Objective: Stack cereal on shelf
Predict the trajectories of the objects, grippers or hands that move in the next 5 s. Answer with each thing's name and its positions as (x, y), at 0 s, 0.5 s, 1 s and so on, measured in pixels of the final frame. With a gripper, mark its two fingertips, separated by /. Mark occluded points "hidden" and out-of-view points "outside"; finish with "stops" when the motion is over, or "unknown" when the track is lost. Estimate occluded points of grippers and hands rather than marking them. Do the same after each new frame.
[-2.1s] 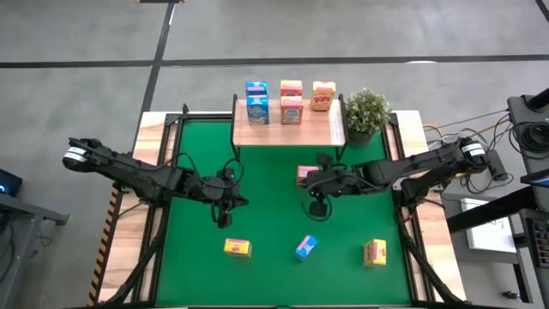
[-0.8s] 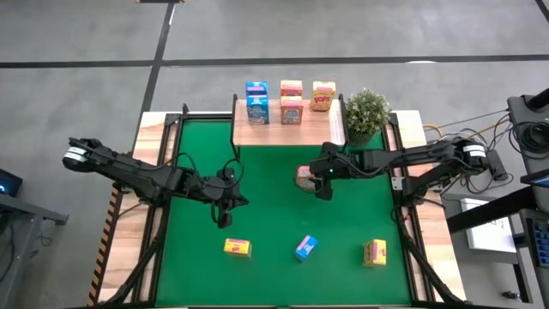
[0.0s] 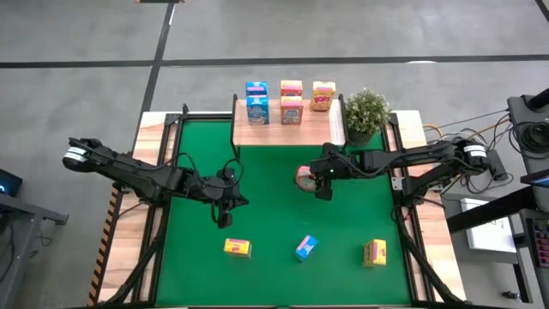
orange cereal box: (307, 176) (302, 170) (293, 152) (289, 137) (290, 129) stops
robot's right gripper: (309, 178)/(310, 169) (306, 170)/(308, 162) (297, 151)/(299, 141) (291, 132)/(292, 123) (292, 128)/(293, 119) (292, 128)/(293, 119) (292, 128)/(294, 116) (292, 126)/(294, 112) (287, 150)/(287, 140) (288, 164)/(288, 163) (288, 148)/(288, 148)

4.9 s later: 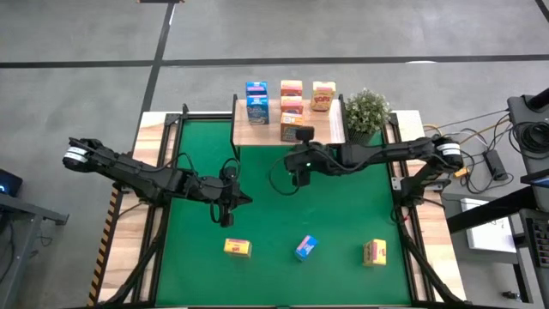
robot's left gripper: (252, 201)/(252, 201) (252, 201)/(252, 201) (252, 200)/(252, 200) (252, 200)/(252, 200) (252, 201)/(252, 201) (252, 201)/(252, 201) (253, 200)/(253, 200) (254, 200)/(254, 200) (246, 222)/(246, 222) (239, 254)/(239, 254) (236, 242)/(236, 252)
robot's right gripper: (286, 151)/(286, 151) (287, 144)/(287, 144) (288, 141)/(288, 141) (291, 143)/(291, 143) (293, 142)/(293, 142) (294, 142)/(294, 142) (289, 155)/(289, 155) (289, 164)/(289, 164) (289, 173)/(289, 173) (303, 175)/(303, 175) (304, 185)/(304, 185)

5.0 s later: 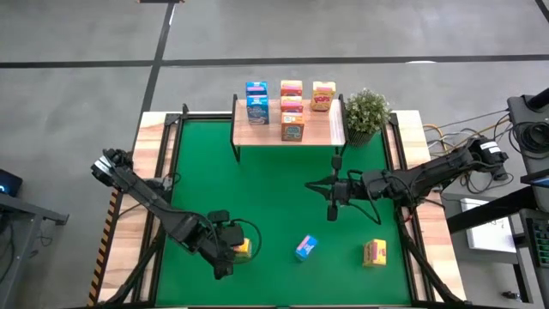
yellow Pops cereal box: (238, 248) (238, 248) (238, 258) (239, 260) (240, 258) (241, 255) (242, 251) (243, 244) (244, 233) (241, 226) (242, 226)
robot's left gripper: (236, 242)/(236, 252) (238, 240)/(238, 259) (236, 235)/(237, 253) (236, 238)/(237, 256) (235, 264)/(235, 279) (240, 249)/(240, 250) (243, 248)/(243, 248) (245, 248)/(245, 248) (246, 227)/(246, 227) (238, 248)/(238, 248) (245, 241)/(245, 241)
robot's right gripper: (304, 185)/(304, 185) (305, 187)/(305, 187) (305, 187)/(305, 187) (305, 187)/(305, 187) (305, 187)/(305, 187) (306, 195)/(306, 195) (304, 198)/(304, 198) (290, 204)/(290, 204) stops

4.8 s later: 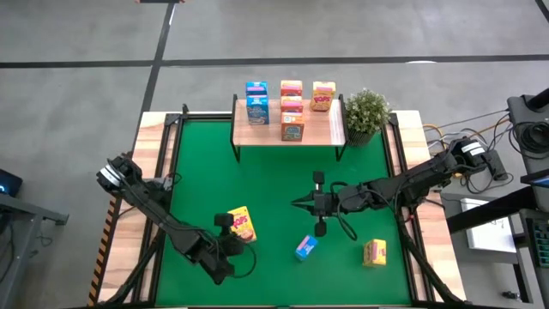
robot's left gripper: (243, 240)/(243, 240) (246, 241)/(246, 241) (248, 244)/(248, 244) (247, 250)/(247, 250) (247, 256)/(247, 256) (241, 239)/(241, 239) (240, 247)/(240, 247) (244, 242)/(244, 242) (241, 241)/(241, 241) (243, 237)/(243, 237) (242, 244)/(242, 244)

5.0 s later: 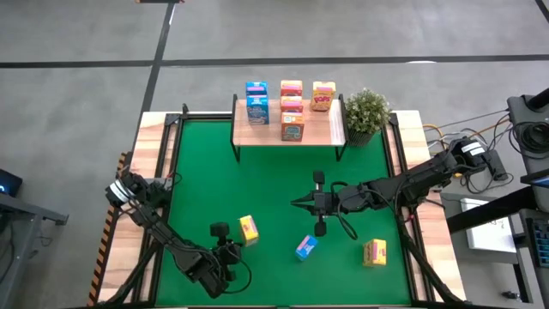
yellow Pops cereal box: (249, 230) (248, 231) (246, 231) (245, 231) (244, 232) (245, 231) (246, 229) (248, 228) (247, 224) (246, 220) (246, 219)
robot's left gripper: (242, 244)/(242, 244) (239, 248)/(239, 248) (237, 249)/(237, 249) (227, 242)/(227, 242) (229, 251)/(229, 251) (232, 252)/(232, 252) (243, 244)/(243, 244) (249, 240)/(249, 240) stops
robot's right gripper: (291, 204)/(291, 204) (291, 204)/(291, 204) (290, 203)/(290, 203) (264, 210)/(264, 210) (261, 216)/(261, 216) (259, 225)/(263, 218) (255, 230)/(262, 216) (253, 227)/(259, 213) (247, 233)/(251, 219) (241, 228)/(245, 213) (240, 225)/(243, 210)

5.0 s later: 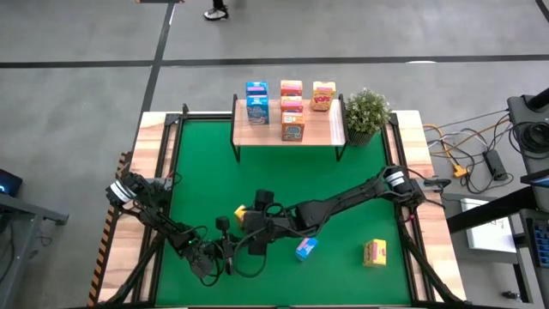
yellow Pops cereal box: (246, 219) (245, 217) (245, 216) (244, 217) (244, 217) (244, 217) (244, 216) (244, 218) (244, 220) (244, 219) (254, 205)
robot's left gripper: (251, 240)/(251, 240) (251, 241)/(251, 241) (254, 234)/(254, 234) (257, 231)/(257, 231) (251, 247)/(251, 247) (241, 251)/(241, 251) stops
robot's right gripper: (240, 225)/(243, 210) (240, 225)/(243, 210) (241, 220)/(247, 206) (241, 220)/(247, 206) (241, 224)/(245, 210) (239, 222)/(244, 208) (242, 221)/(247, 207) (242, 220)/(246, 209) (242, 222)/(245, 211) (242, 221)/(245, 210) (248, 215)/(251, 203)

